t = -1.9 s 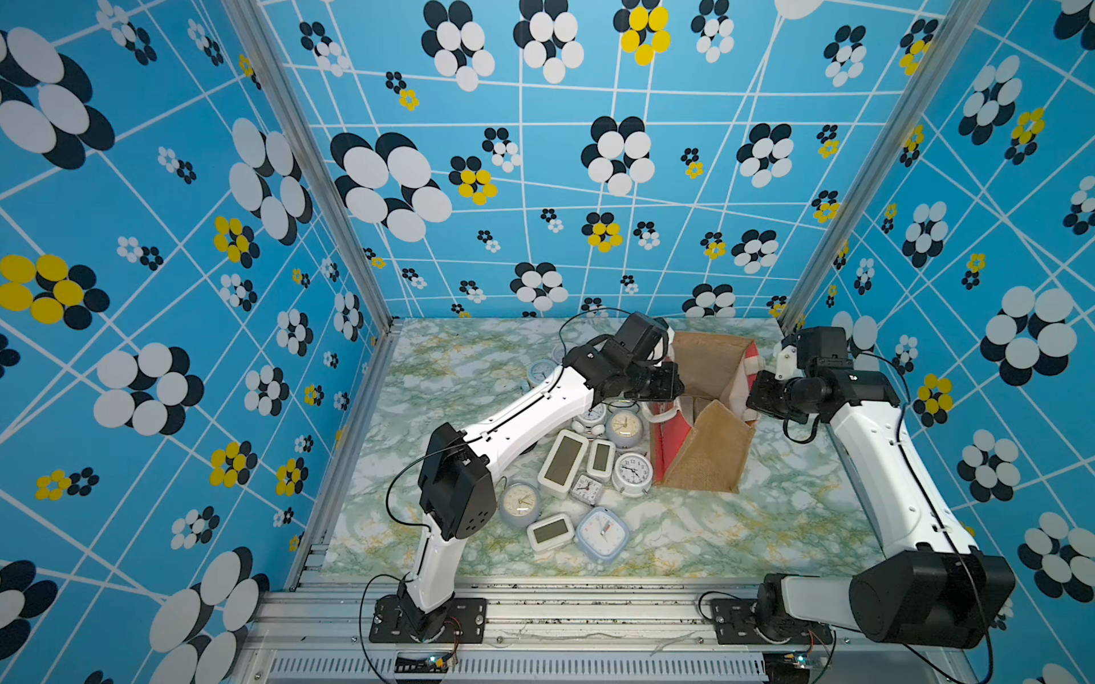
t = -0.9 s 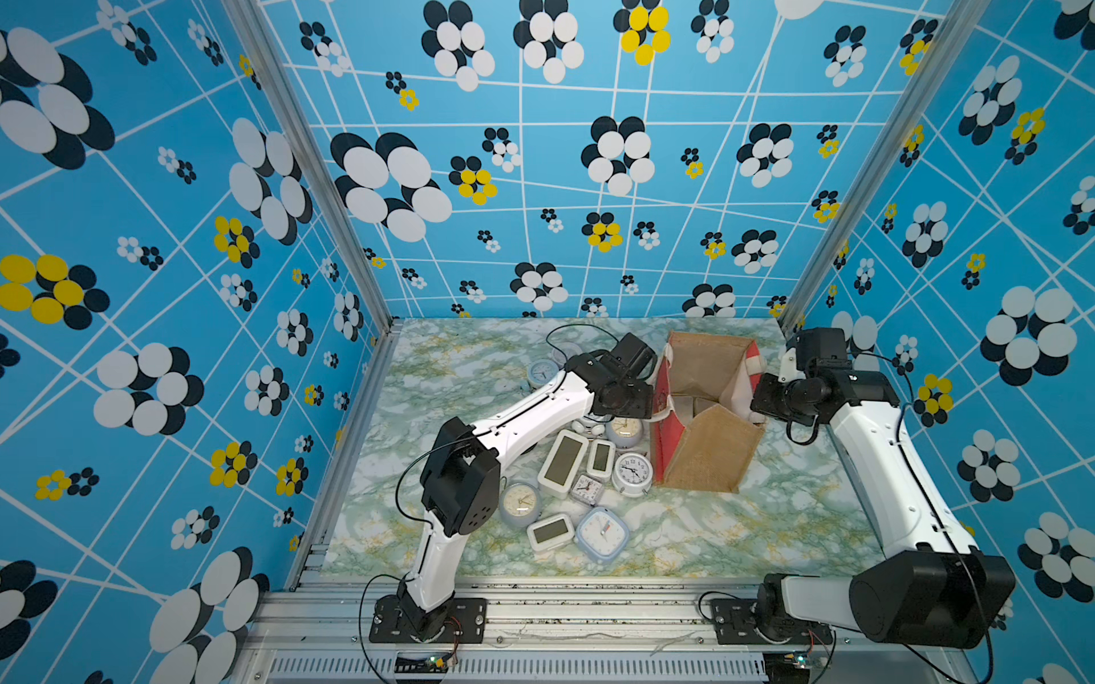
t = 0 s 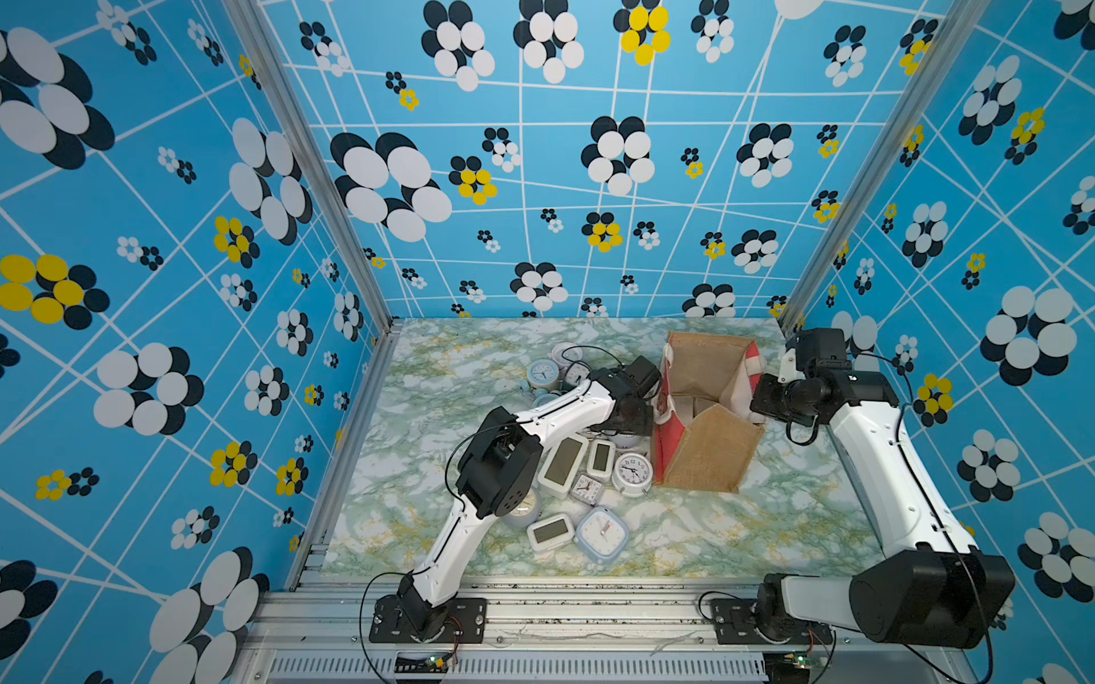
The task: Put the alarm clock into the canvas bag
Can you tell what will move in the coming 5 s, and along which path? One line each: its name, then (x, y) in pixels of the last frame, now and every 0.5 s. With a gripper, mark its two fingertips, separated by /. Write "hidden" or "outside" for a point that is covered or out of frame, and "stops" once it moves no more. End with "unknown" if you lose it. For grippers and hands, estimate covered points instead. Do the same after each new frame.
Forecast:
silver alarm clock with cream face: (626, 427) (626, 429) (625, 426) hidden hidden hidden hidden hidden hidden hidden (705, 412)
robot's left gripper: (607, 426)/(644, 428) (607, 428)/(644, 432) (603, 427)/(640, 431) (589, 385)/(630, 387) (561, 369)/(601, 368) (577, 350)/(619, 350) (671, 360)/(715, 363) (686, 370)/(727, 373) (678, 398)/(716, 400) (681, 403)/(721, 407) (690, 369)/(729, 373)

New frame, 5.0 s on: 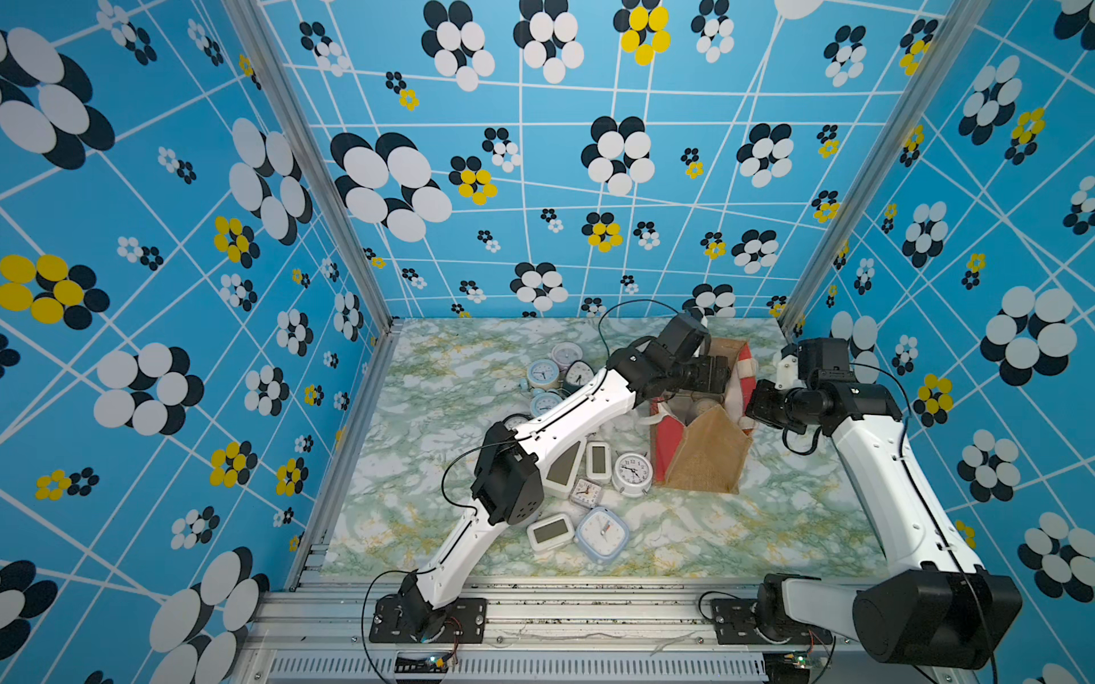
burlap canvas bag with red sides: (701, 416) (701, 414) (698, 409) (683, 391) (665, 381) (664, 394) stops
silver alarm clock with cream face: (705, 412) (705, 412) hidden hidden hidden (669, 397) stops
robot's left gripper: (690, 369)/(729, 373) (642, 364)/(671, 366) (661, 370)/(662, 370) (642, 348)/(643, 348) (621, 343)/(622, 343) (612, 357)/(613, 357) (623, 366)/(634, 364) (607, 367)/(625, 363) (583, 363)/(602, 358) (574, 367)/(595, 361) (574, 365)/(595, 359)
robot's right gripper: (748, 408)/(748, 408) (747, 408)/(748, 408) (740, 402)/(740, 402) (723, 382)/(723, 382) (702, 373)/(703, 373) (708, 388)/(708, 388) (714, 394)/(723, 398) (711, 391)/(734, 394) (670, 462)/(693, 461) (623, 482)/(660, 482) (612, 483)/(653, 480)

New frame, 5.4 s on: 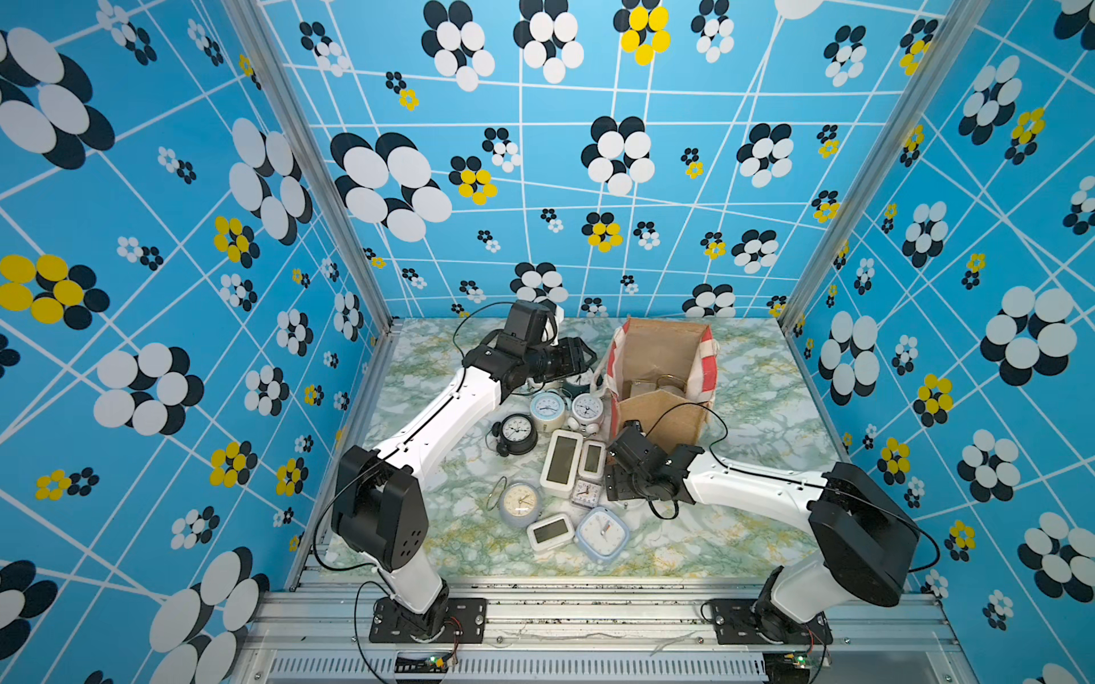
white round alarm clock: hidden hidden (660, 484) (664, 456) (679, 402) (689, 371) (672, 379) (652, 390) (645, 400) stops
robot's left gripper: (574, 364)/(596, 357) (575, 364)/(597, 357) (597, 367)/(619, 361) (622, 381)/(624, 380) (642, 392)/(643, 392) (652, 397)/(653, 397) (619, 395)/(637, 391) (623, 388)/(631, 386) stops
robot's right gripper: (609, 483)/(645, 479) (612, 487)/(646, 483) (629, 486)/(664, 482) (650, 460)/(688, 456) (665, 389)/(707, 389) (681, 364)/(722, 366) (655, 370)/(692, 373) (635, 378)/(668, 381) (627, 391)/(659, 394) (635, 376)/(672, 378) (712, 364)/(745, 370)

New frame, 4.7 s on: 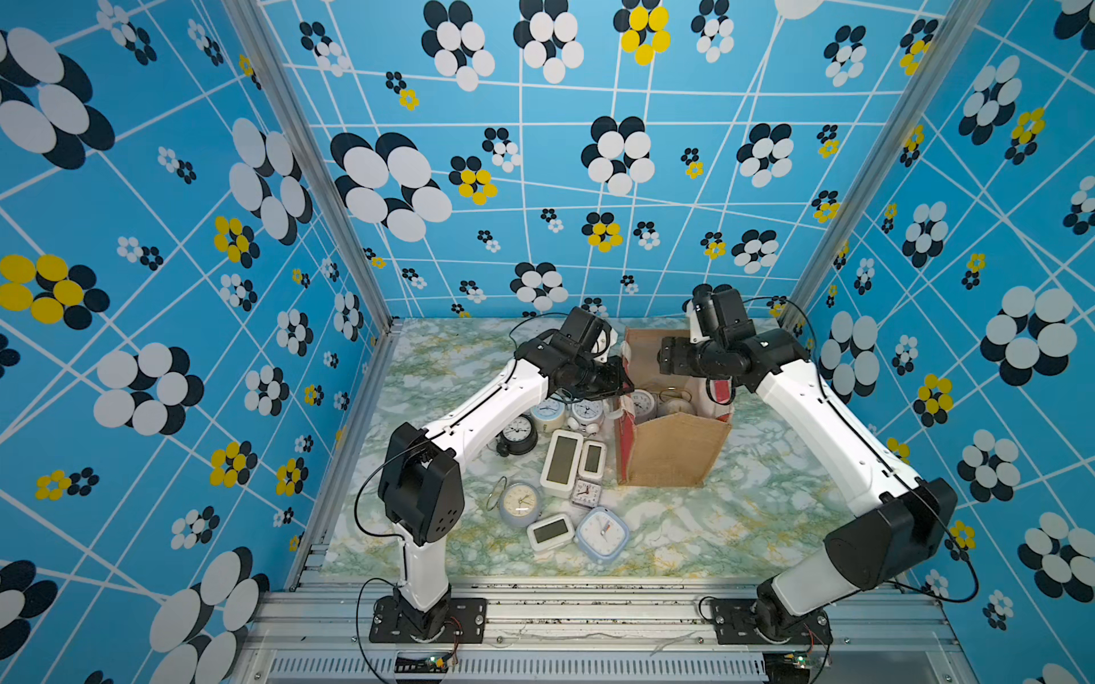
robot's left gripper: (625, 390)/(633, 389) (630, 389)/(631, 388) (633, 392)/(633, 392) (633, 400)/(634, 400) (623, 403)/(632, 401) (589, 371)/(607, 367) (569, 364)/(604, 364) (566, 372)/(599, 377) stops
robot's right gripper: (660, 357)/(698, 360) (718, 385)/(732, 388) (727, 392)/(727, 392) (730, 404)/(731, 404) (726, 404)/(730, 405) stops

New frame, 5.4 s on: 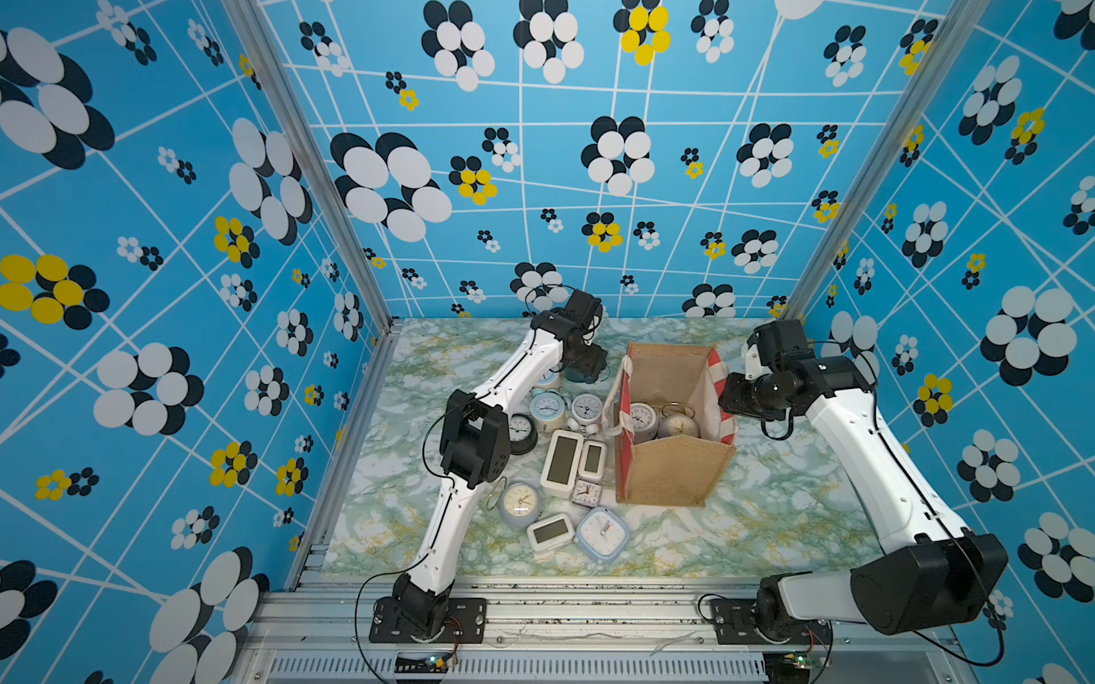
dark green alarm clock: (582, 368) (574, 343) (605, 331) (670, 376) (688, 430) (688, 453) hidden hidden hidden hidden hidden
robot's left gripper: (570, 356)/(598, 367) (554, 336)/(585, 344) (584, 321)/(615, 333) (656, 363)/(681, 383) (678, 421)/(698, 443) (679, 454)/(695, 480) (668, 456)/(683, 486) (663, 438)/(683, 473) (659, 411)/(686, 442) (631, 414)/(668, 425) (573, 471)/(602, 459)

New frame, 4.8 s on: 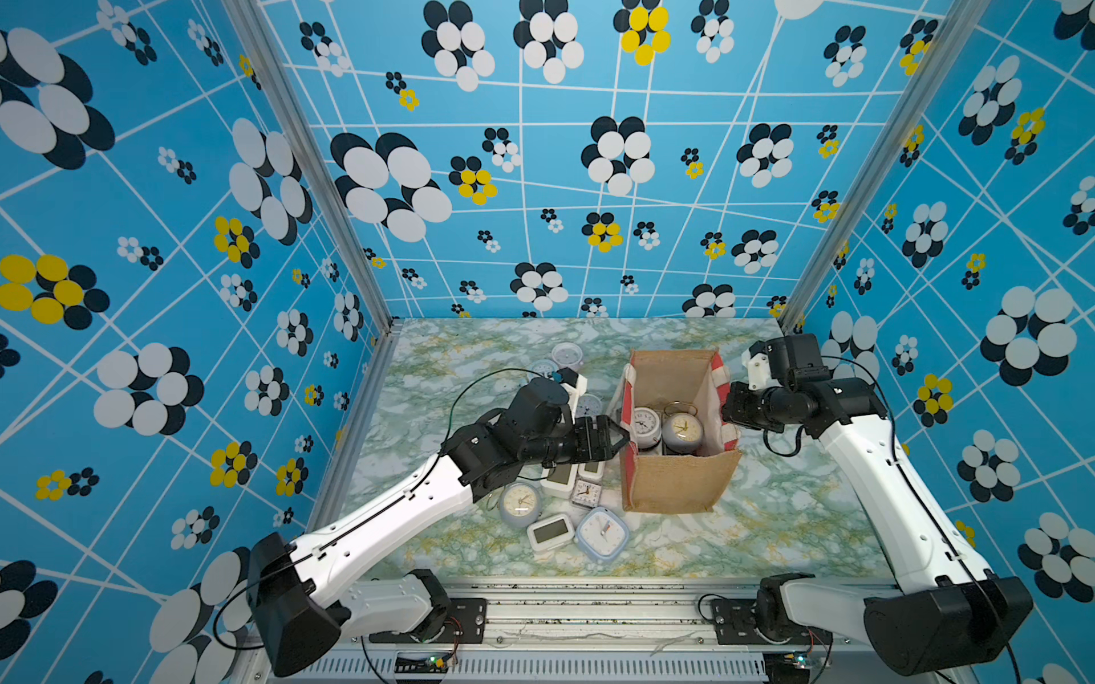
light blue square alarm clock: (602, 534) (602, 534) (602, 534) (604, 532) (607, 530) (609, 526) (606, 517) (578, 470) (591, 399) (628, 386) (662, 417)
robot's left gripper: (595, 442)/(628, 437) (568, 523)/(595, 505) (570, 557)/(594, 531) (586, 555)/(607, 529) (590, 549)/(606, 530) (597, 532)/(607, 521) (589, 530)/(600, 520) (550, 474)/(562, 464) (564, 395)/(577, 388) (633, 370)/(646, 369) (651, 403)/(663, 408)
robot's right gripper: (722, 410)/(723, 410) (719, 409)/(720, 409) (718, 409)/(719, 409) (719, 409)/(720, 409) (719, 409)/(720, 409) (719, 409)/(720, 409) (719, 409)/(720, 409) (720, 412)/(720, 412) (722, 416)/(723, 416) (731, 426)/(737, 428) (734, 428)/(734, 428)

